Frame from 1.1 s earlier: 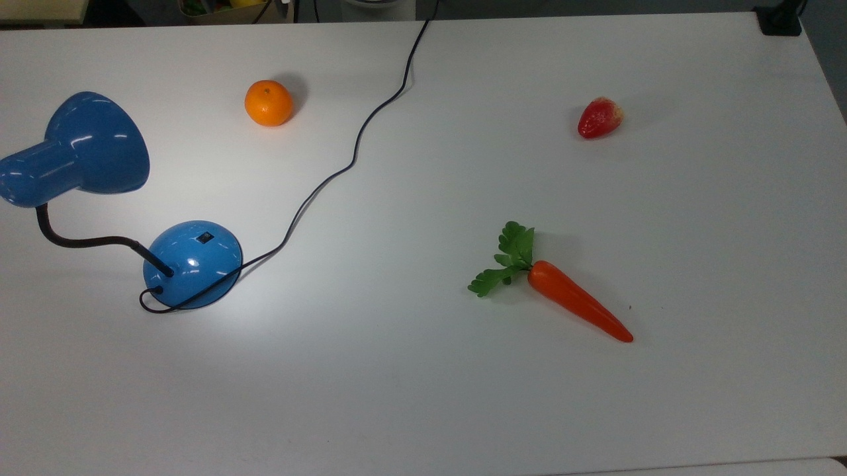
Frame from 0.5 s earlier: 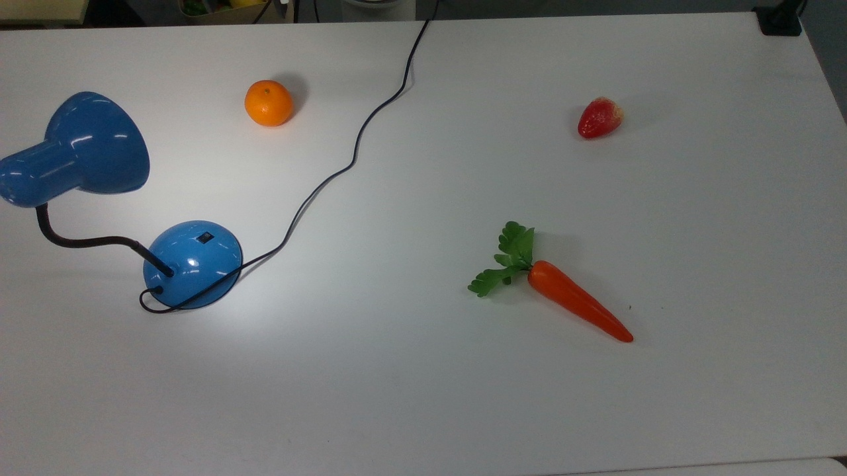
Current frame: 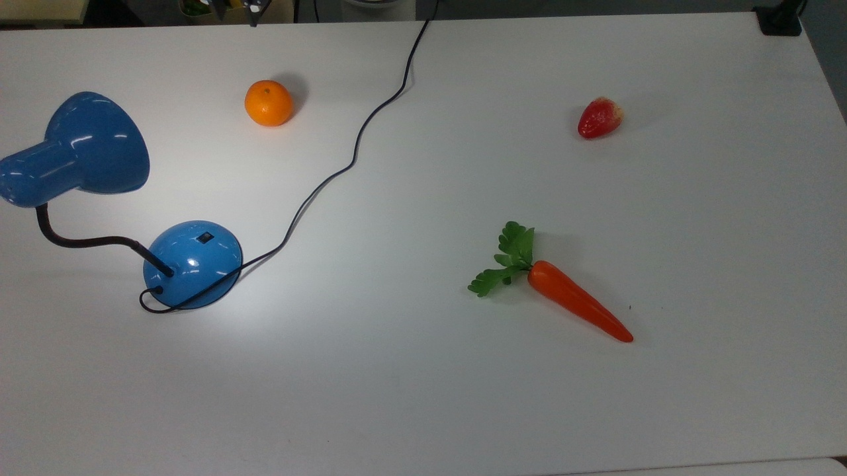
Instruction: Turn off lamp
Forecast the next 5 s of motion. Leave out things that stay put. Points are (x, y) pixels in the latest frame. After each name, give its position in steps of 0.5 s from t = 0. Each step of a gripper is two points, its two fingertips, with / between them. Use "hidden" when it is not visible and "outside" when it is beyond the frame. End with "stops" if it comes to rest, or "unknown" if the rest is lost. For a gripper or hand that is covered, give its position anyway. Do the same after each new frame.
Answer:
gripper: (220, 16)/(252, 21) (202, 36)/(219, 40) (180, 81)/(194, 87) (174, 119)/(187, 125) (181, 162)/(192, 168) (192, 204)/(201, 209) (192, 210)/(201, 215) (200, 222)/(209, 227) (207, 232)/(217, 238) stops

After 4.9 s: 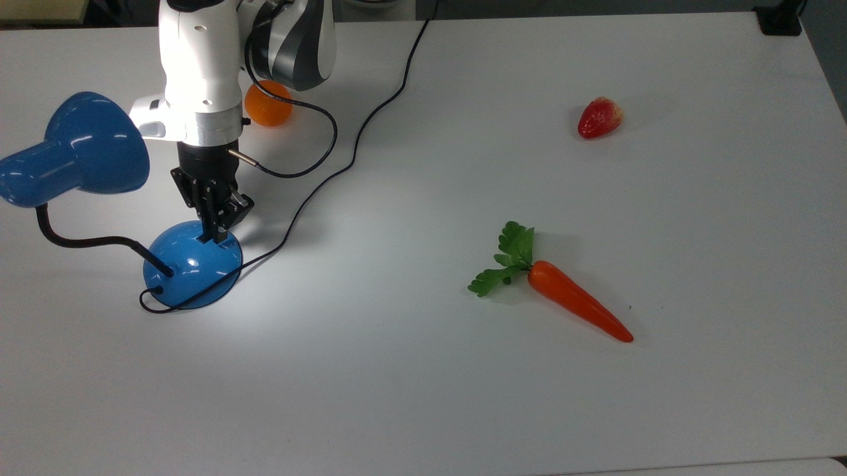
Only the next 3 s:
gripper: (212, 235)/(221, 241) (214, 236)/(222, 241) (213, 236)/(222, 241) (218, 194)/(228, 200) (223, 106)/(252, 115) (203, 70)/(264, 85) (208, 18)/(274, 25)

